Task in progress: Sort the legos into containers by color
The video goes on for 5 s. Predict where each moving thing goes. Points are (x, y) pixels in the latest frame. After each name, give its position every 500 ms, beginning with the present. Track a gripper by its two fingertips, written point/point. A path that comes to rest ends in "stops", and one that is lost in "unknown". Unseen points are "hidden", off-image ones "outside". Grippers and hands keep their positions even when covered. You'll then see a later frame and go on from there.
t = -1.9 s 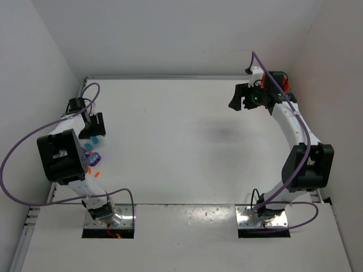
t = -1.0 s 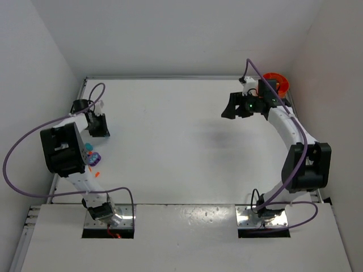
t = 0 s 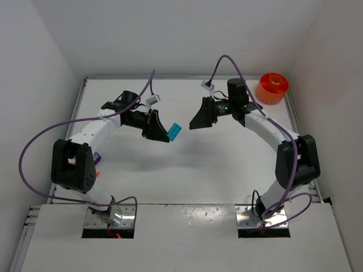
long teal lego brick: (174, 131) (175, 133) (181, 132) (214, 112) hidden hidden hidden hidden (284, 86) (283, 88) (282, 89)
robot's left gripper: (170, 139)/(170, 140) (173, 142)/(173, 143) (174, 141)/(172, 146) (155, 125)/(161, 133) (139, 113)/(154, 121) (138, 113)/(153, 120) (138, 114)/(153, 120) stops
robot's right gripper: (189, 127)/(189, 124) (180, 136)/(179, 132) (179, 134)/(178, 133) (216, 111)/(219, 109) (261, 93)/(266, 93) (276, 79)/(281, 80) (287, 80)/(292, 81) (291, 84)/(295, 86) (287, 84)/(291, 86) (285, 86)/(289, 88) (280, 86)/(289, 90)

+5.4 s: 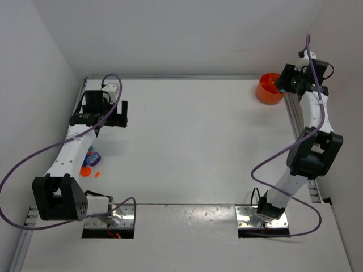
small teal lego brick: (89, 147) (89, 147) (89, 147) (89, 146) (95, 142) (104, 136) (130, 127) (149, 121) (149, 121) hidden hidden
robot's left gripper: (107, 118)/(126, 120) (86, 143)/(100, 143) (85, 144)/(97, 145) (84, 142)/(96, 144) (87, 144)/(95, 145) (99, 138)/(104, 138) (140, 116)/(142, 117) (149, 121)/(149, 119) (149, 121)/(149, 119) (149, 123)/(149, 121) (136, 121)/(143, 118)
robot's right gripper: (275, 83)/(285, 85) (257, 109)/(264, 110) (254, 109)/(260, 109) (251, 109)/(257, 109) (251, 109)/(257, 110) (235, 115)/(241, 115) (200, 120)/(206, 110) (167, 129)/(170, 117) (150, 128)/(153, 115) (148, 125)/(150, 120) (199, 120)/(202, 116)

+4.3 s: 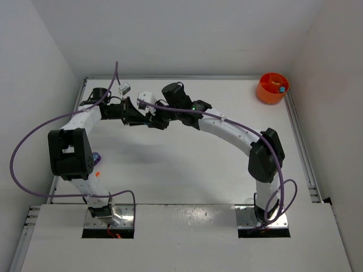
robot's left gripper: (149, 122)/(149, 120) (145, 125)/(148, 121) (137, 112)/(152, 116) (137, 110)/(154, 116) (137, 109)/(155, 115) (138, 110)/(155, 116) (138, 110)/(155, 116) (139, 111)/(156, 117) (139, 111)/(156, 117) (137, 110)/(154, 116) (103, 112)/(123, 116)
robot's right gripper: (148, 125)/(149, 120) (166, 127)/(168, 123) (262, 107)/(266, 106) (284, 92)/(289, 92) (284, 88)/(289, 88) (285, 85)/(290, 85) (287, 82)/(292, 83) (286, 84)/(291, 85) (283, 83)/(291, 85) (279, 84)/(290, 86) (273, 77)/(290, 74)

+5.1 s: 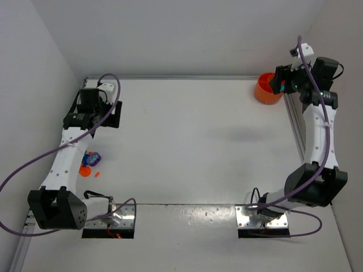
rounded purple lego with teal pattern: (94, 159) (94, 159) (94, 159) (95, 159) (101, 153) (122, 125) (165, 117) (179, 128) (179, 127) (179, 127) (182, 124)
robot's left gripper: (97, 116)/(117, 120) (82, 153)/(98, 158) (86, 159)/(101, 164) (90, 157)/(99, 161) (93, 158)/(100, 161) (115, 127)/(122, 131) (160, 119)/(166, 125) (171, 127)/(177, 135) stops
robot's right gripper: (270, 83)/(286, 78) (241, 108)/(252, 104) (239, 112)/(250, 108) (238, 113)/(249, 109) (237, 113)/(248, 109) (222, 111)/(228, 113) (191, 115)/(195, 119) (180, 116)/(185, 121) (177, 123)/(182, 127) (178, 126)/(181, 128) (177, 127)/(180, 129)

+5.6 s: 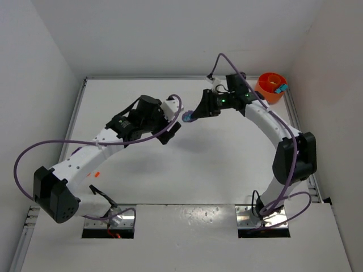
rounded purple lego with teal pattern: (189, 117) (240, 93) (264, 82) (266, 84) (266, 87) hidden hidden hidden hidden hidden hidden
robot's left gripper: (161, 119)/(174, 134) (152, 119)/(165, 132) (150, 120)/(163, 132) (150, 121)/(163, 132) (150, 121)/(163, 132) (149, 120)/(162, 131) (98, 116)/(118, 119) (70, 136)/(83, 139) (72, 149)/(84, 153) (75, 151)/(84, 154) (81, 152)/(86, 154)
robot's right gripper: (192, 116)/(195, 116) (251, 87)/(256, 85) (265, 83)/(271, 81) (266, 86)/(271, 83) (267, 84)/(273, 81) (267, 82)/(276, 77) (256, 84)/(265, 79) (235, 103)/(242, 101) (231, 104)/(238, 102) stops

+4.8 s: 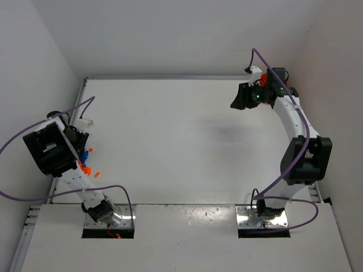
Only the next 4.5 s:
purple lego brick: hidden (140, 129) (164, 133) (175, 136) (177, 137) (183, 133) (228, 85) (252, 80) (263, 82) (266, 85)
dark blue lego piece: (84, 156) (92, 156) (95, 156) hidden hidden hidden (95, 156) stops
robot's left gripper: (78, 153)/(83, 155) (107, 131)/(112, 135) (161, 132)/(164, 138) (172, 135)/(175, 140) (173, 136)/(176, 142) (169, 131)/(177, 142) (142, 114)/(157, 125) (139, 117)/(154, 126) stops
robot's right gripper: (231, 106)/(238, 104) (224, 110)/(229, 109) (198, 120)/(201, 123) (175, 136)/(179, 139) (168, 135)/(172, 138) (173, 138)/(175, 139) (226, 82)/(229, 81) (253, 77)/(257, 77) (262, 80)/(266, 79) (263, 78)/(271, 77)

